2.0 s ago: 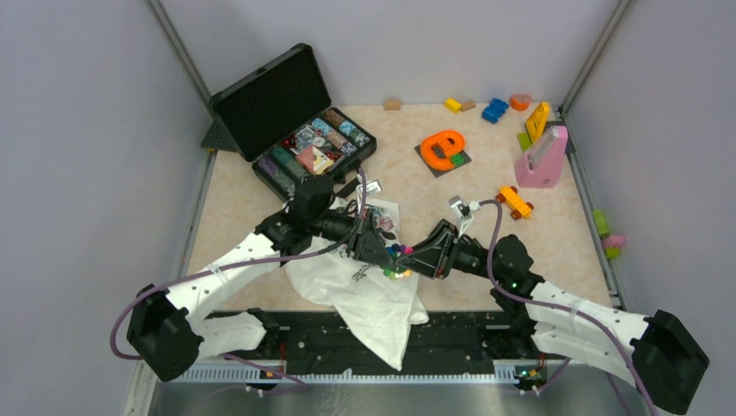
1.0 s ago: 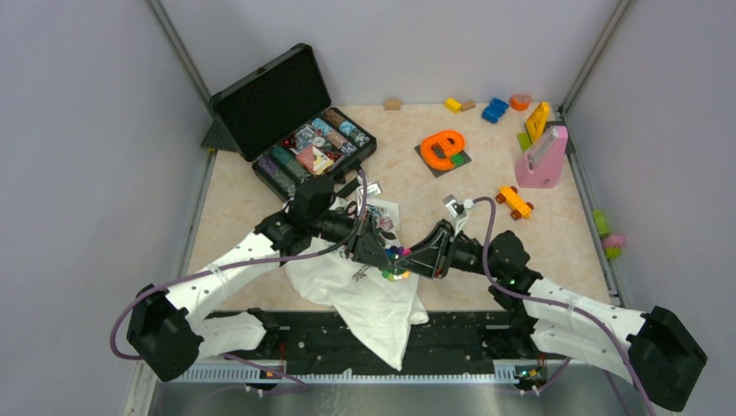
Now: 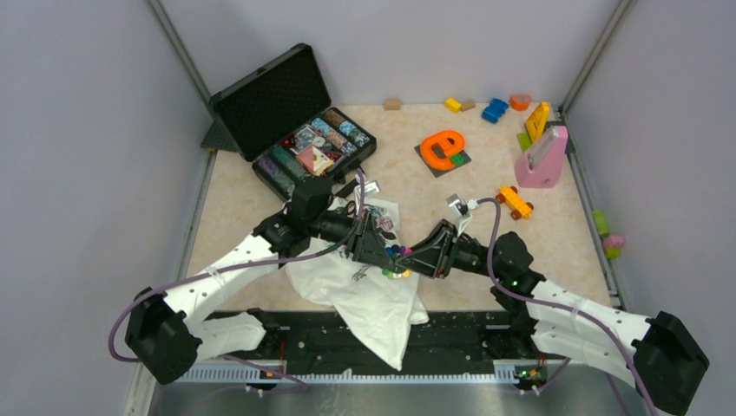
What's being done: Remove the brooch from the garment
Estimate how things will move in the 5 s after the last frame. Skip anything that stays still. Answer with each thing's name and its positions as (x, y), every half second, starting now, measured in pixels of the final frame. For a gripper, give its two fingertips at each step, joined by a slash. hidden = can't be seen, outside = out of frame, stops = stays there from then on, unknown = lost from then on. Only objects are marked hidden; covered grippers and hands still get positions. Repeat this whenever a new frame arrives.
multicoloured flower brooch: (397, 261) (397, 262) (397, 263) (397, 263) (397, 262) (396, 261) (396, 260) (395, 257) (393, 253) (393, 248) (396, 243)
robot's left gripper: (394, 264)/(395, 264) (391, 258)/(391, 258) (392, 259)/(392, 259) (392, 259)/(392, 259) (391, 255)/(391, 255) (390, 254)/(390, 254) (389, 253)/(389, 253) (388, 250)/(388, 250) (387, 249)/(387, 249) (389, 241)/(389, 241) (392, 238)/(392, 238)
robot's right gripper: (395, 259)/(395, 257) (396, 260)/(396, 258) (396, 261)/(396, 259) (395, 262)/(396, 259) (396, 261)/(396, 258) (396, 259)/(396, 257) (396, 259)/(397, 256) (397, 262)/(397, 259) (400, 266)/(401, 256) (419, 247)/(429, 243) (438, 237)/(457, 244)

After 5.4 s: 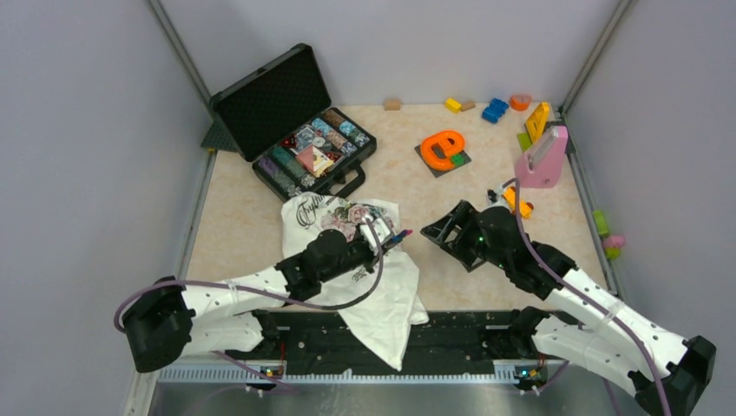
multicoloured flower brooch: (398, 239) (408, 238) (417, 238) (401, 259) (396, 267) stops
black square frame tray: (471, 254) (471, 254) (471, 254) (471, 254) (471, 254) (471, 254) (468, 256) (458, 262) (453, 265) (453, 265) (442, 261)
robot's left gripper: (396, 241)/(396, 241) (407, 237)/(407, 237) (411, 244)/(414, 251) (394, 245)/(399, 253) (385, 252)/(397, 263) stops
robot's right gripper: (423, 230)/(441, 243) (415, 237)/(424, 246) (419, 240)/(419, 240) (418, 242)/(425, 245) (421, 254)/(444, 254) (450, 221)/(482, 224) (456, 238)/(485, 247) (436, 258)/(467, 259) (435, 262)/(466, 256) (434, 262)/(464, 255) (432, 260)/(455, 254)

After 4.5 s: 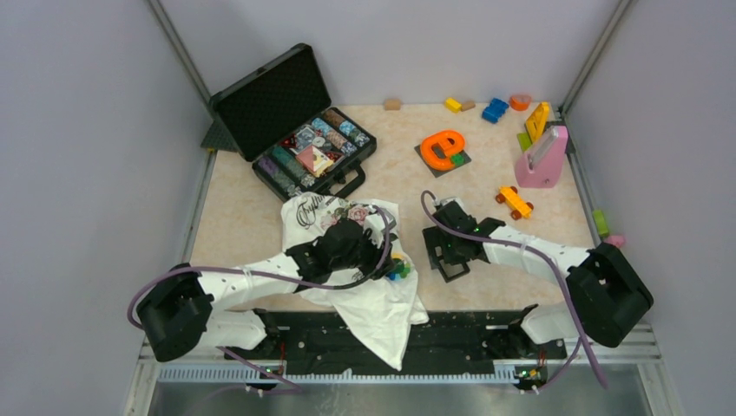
black square frame tray: (453, 265) (442, 261) stops
robot's left gripper: (386, 256)/(395, 265) (387, 257)/(396, 266) (383, 253)/(393, 261) (390, 254)/(400, 264) (396, 266)/(404, 278) (396, 269)/(402, 280) (402, 270)/(402, 270) (391, 247)/(391, 247) (381, 254)/(382, 253) (376, 253)/(384, 253) (381, 254)/(399, 263)
robot's right gripper: (434, 262)/(464, 255) (432, 260)/(455, 254) (422, 241)/(442, 241) (431, 250)/(446, 255) (439, 249)/(453, 255) stops

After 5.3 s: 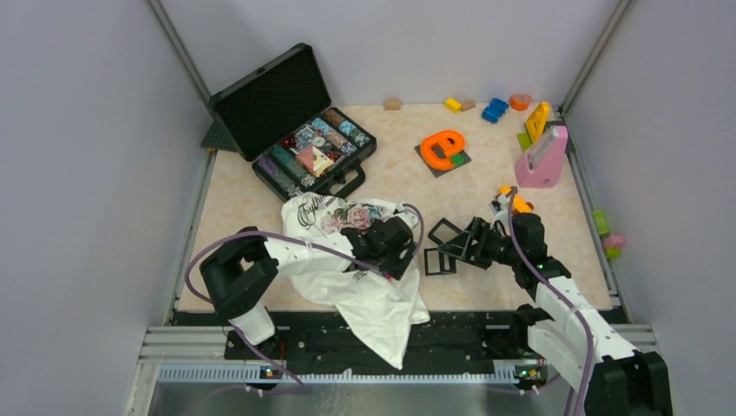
multicoloured flower brooch: (392, 267) hidden hidden hidden hidden hidden (423, 250) stops
black square frame tray: (440, 262) (440, 263) (439, 264) (436, 265) (433, 264) (431, 251) stops
robot's left gripper: (376, 253)/(400, 268) (379, 254)/(401, 271) (383, 258)/(401, 273) (386, 254)/(402, 267) (392, 245)/(408, 256) (411, 239)/(425, 250) (416, 243)/(430, 254) (417, 241)/(435, 254) (405, 237)/(426, 249) (410, 246)/(417, 249) (410, 251)/(416, 253)
robot's right gripper: (440, 248)/(452, 254) (439, 249)/(452, 255) (439, 253)/(451, 259) (437, 258)/(447, 265) (436, 252)/(446, 259) (434, 236)/(443, 244) stops

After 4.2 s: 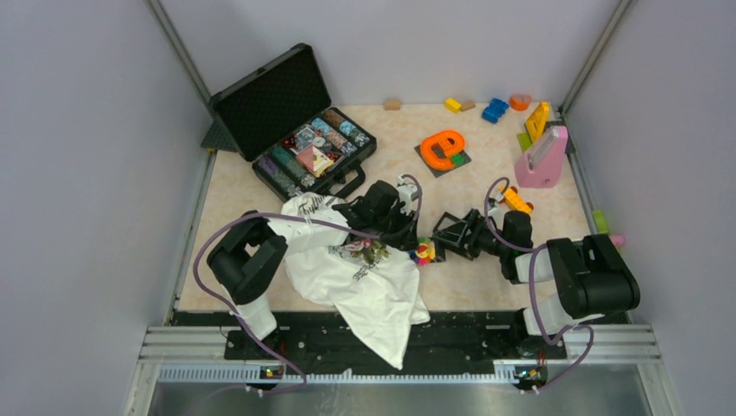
multicoloured flower brooch: (423, 252) (425, 252) (426, 253) (439, 251) (464, 247) (492, 247) stops
white floral-print shirt: (357, 270) (357, 270) (357, 270) (357, 270) (357, 270) (357, 270) (357, 270) (357, 270) (360, 258) (362, 233) (325, 253)
black square frame tray: (432, 249) (433, 250) (433, 251) (446, 250) (472, 248) (499, 251) stops
robot's left gripper: (409, 242)/(419, 247) (409, 249)/(416, 252) (419, 249)/(422, 250) (411, 240)/(431, 250) (395, 231)/(418, 241) (340, 228)/(370, 233) (273, 236)/(302, 223) (283, 237)/(299, 228) (306, 223)/(306, 223) (285, 176)/(285, 176) (262, 235)/(262, 235)
robot's right gripper: (434, 234)/(442, 243) (435, 235)/(442, 244) (435, 236)/(443, 244) (442, 234)/(452, 243) (469, 231)/(483, 243) (497, 230)/(519, 250) (445, 214)/(471, 218) (384, 230)/(399, 226) (384, 218)/(384, 217) (361, 206)/(361, 206) (345, 266)/(362, 254)

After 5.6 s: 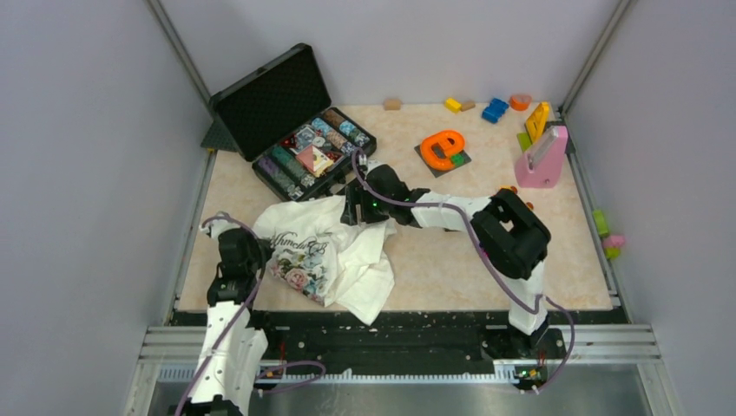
white floral-print shirt: (328, 253) (352, 252) (373, 251) stops
robot's left gripper: (266, 243)/(266, 243) (299, 236)/(299, 236) (312, 224)/(332, 226) (347, 233)/(360, 237) (363, 224)/(380, 228) (372, 229)/(389, 233) (370, 227)/(371, 227) (370, 234)/(382, 235) (370, 231)/(390, 231) (371, 234)/(378, 234) (371, 238)/(392, 236)
robot's right gripper: (342, 220)/(361, 216) (381, 205)/(381, 205) (390, 197)/(390, 197) (385, 205)/(385, 205) (383, 206)/(383, 206) (383, 206)/(383, 206) (393, 207)/(393, 207) stops

